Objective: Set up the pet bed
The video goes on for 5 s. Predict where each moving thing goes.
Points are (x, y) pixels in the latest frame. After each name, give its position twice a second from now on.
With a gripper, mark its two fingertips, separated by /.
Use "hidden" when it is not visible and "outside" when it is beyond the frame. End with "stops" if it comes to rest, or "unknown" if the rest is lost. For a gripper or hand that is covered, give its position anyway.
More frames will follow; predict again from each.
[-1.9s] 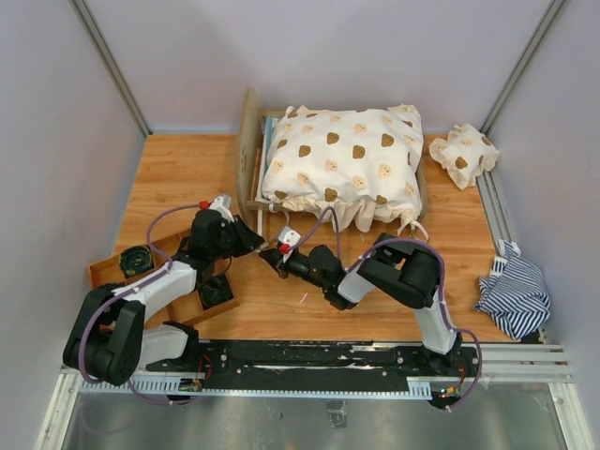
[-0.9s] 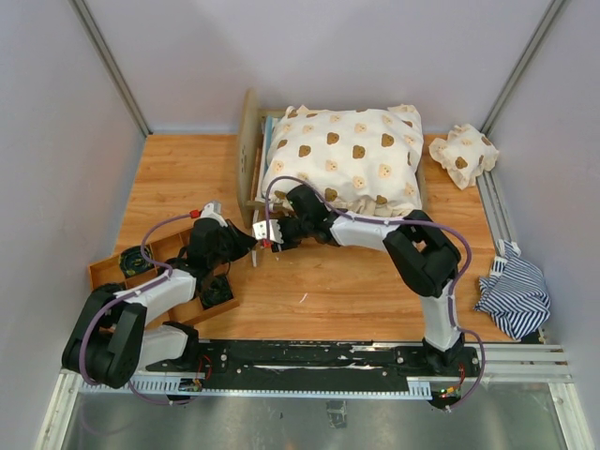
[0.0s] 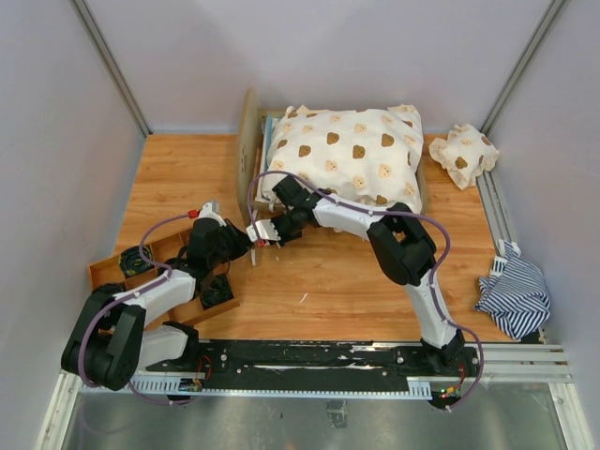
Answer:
robot's left gripper: (254, 238)/(254, 238) (254, 237)/(254, 237) (255, 231)/(255, 231) (256, 229)/(256, 229) (257, 227)/(257, 227) (256, 211)/(256, 211) (253, 208)/(253, 208) (254, 204)/(254, 204) (251, 208)/(251, 208) (252, 235)/(252, 235) (252, 235)/(252, 235)
robot's right gripper: (278, 241)/(278, 241) (274, 227)/(274, 227) (230, 182)/(230, 182) (234, 205)/(234, 205) (260, 225)/(261, 212) (268, 247)/(268, 236) (249, 243)/(255, 231) (240, 221)/(249, 213) (265, 240)/(265, 239) (276, 257)/(279, 252) (283, 239)/(290, 239)

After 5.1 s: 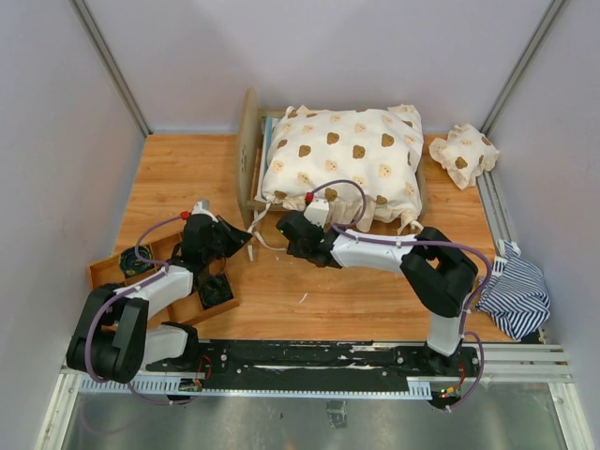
robot's left gripper: (250, 235)/(250, 235) (249, 231)/(249, 231) (250, 232)/(250, 232) (247, 236)/(252, 233) (251, 224)/(258, 223) (262, 226)/(269, 228) (277, 221)/(284, 225) (281, 222)/(281, 222) (282, 219)/(282, 219) (263, 219)/(271, 218) (255, 219)/(265, 217)
robot's right gripper: (292, 245)/(301, 247) (298, 245)/(308, 249) (301, 242)/(303, 243) (308, 241)/(308, 241) (286, 223)/(287, 223) (284, 215)/(284, 215) (277, 216)/(277, 216) (281, 227)/(289, 215) (278, 228)/(280, 225) (279, 223)/(279, 223) (283, 221)/(283, 220)

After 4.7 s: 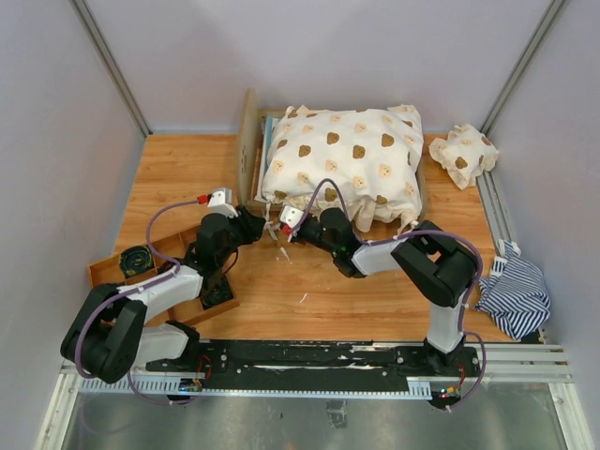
robot's left gripper: (255, 220)/(264, 218) (260, 217)/(269, 216) (268, 214)/(269, 214) (268, 214)/(268, 214) (270, 216)/(270, 216) (269, 215)/(269, 215) (247, 219)/(256, 215) (246, 225)/(257, 219) (256, 216)/(256, 216) (255, 207)/(255, 207) (256, 201)/(256, 201)
robot's right gripper: (279, 220)/(279, 219) (284, 221)/(284, 221) (284, 220)/(284, 220) (286, 216)/(286, 216) (281, 212)/(281, 212) (274, 216)/(274, 215) (262, 217)/(262, 217) (261, 217)/(261, 217) (261, 218)/(262, 212) (268, 230)/(277, 216) (263, 243)/(274, 231)

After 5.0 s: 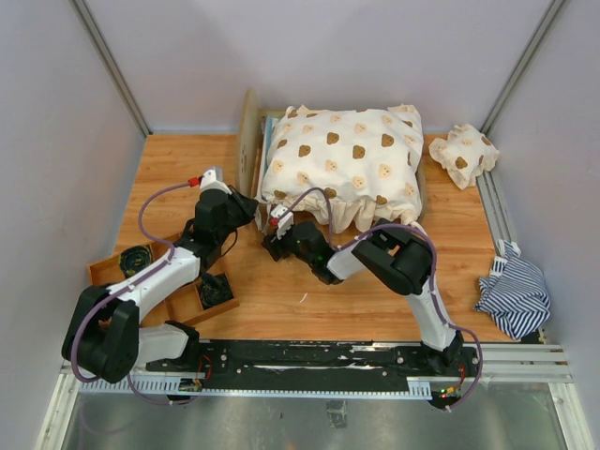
robot's left gripper: (255, 201)/(255, 201) (230, 172)/(230, 172) (190, 161)/(190, 161) (183, 160)/(183, 160) (174, 180)/(187, 172) (215, 195)/(228, 190) (228, 182)/(241, 178) (240, 175)/(242, 175) stops
robot's right gripper: (263, 243)/(274, 230) (271, 235)/(271, 235) (271, 222)/(271, 222) (278, 228)/(278, 228) (278, 230)/(285, 223) (274, 210)/(284, 196) (278, 206)/(282, 198) (279, 201)/(280, 199) (284, 192)/(284, 192) (274, 199)/(274, 199) (266, 212)/(270, 204)

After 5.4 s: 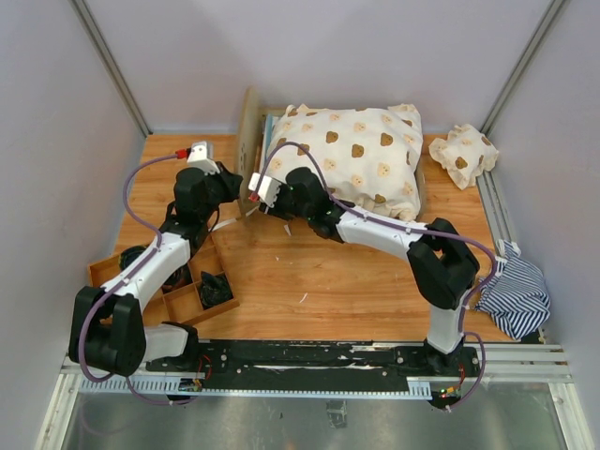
robot's left gripper: (239, 177)/(241, 177) (239, 177)/(241, 177) (239, 177)/(241, 177) (235, 178)/(244, 177) (234, 192)/(251, 190) (259, 224)/(274, 223) (265, 222)/(277, 219) (264, 220)/(277, 216) (256, 213)/(256, 213) (249, 210)/(249, 210) (243, 224)/(259, 222)
robot's right gripper: (268, 206)/(272, 195) (267, 205)/(267, 205) (253, 212)/(254, 212) (272, 228)/(280, 216) (305, 228)/(312, 212) (314, 215)/(314, 212) (317, 209)/(317, 209) (315, 215)/(315, 214) (328, 208)/(328, 208) (336, 205)/(336, 205) (324, 228)/(325, 227)

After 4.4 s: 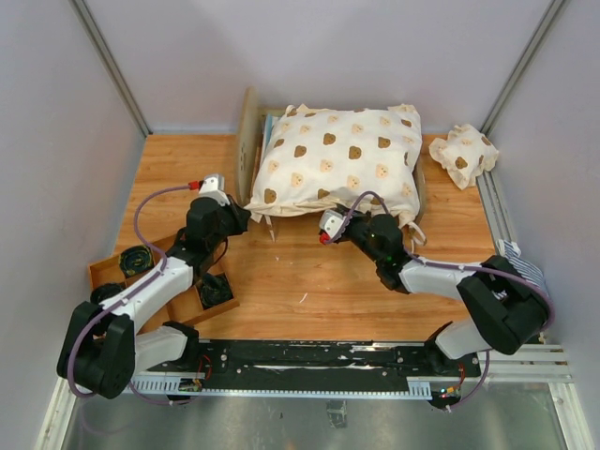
robot's left gripper: (248, 211)/(248, 211) (242, 221)/(258, 219) (255, 225)/(267, 224) (259, 220)/(269, 219) (258, 218)/(258, 218) (240, 220)/(240, 220) (229, 229)/(235, 226) (219, 192)/(236, 187) (222, 166)/(240, 162) (238, 165)/(239, 165) (237, 165)/(238, 165)
robot's right gripper: (336, 205)/(336, 205) (325, 227)/(325, 227) (320, 226)/(320, 226) (319, 225)/(319, 225) (323, 222)/(323, 221) (339, 212)/(339, 211) (332, 234)/(336, 227) (310, 219)/(319, 200) (292, 214)/(294, 195) (293, 204)/(294, 200) (293, 203)/(295, 200)

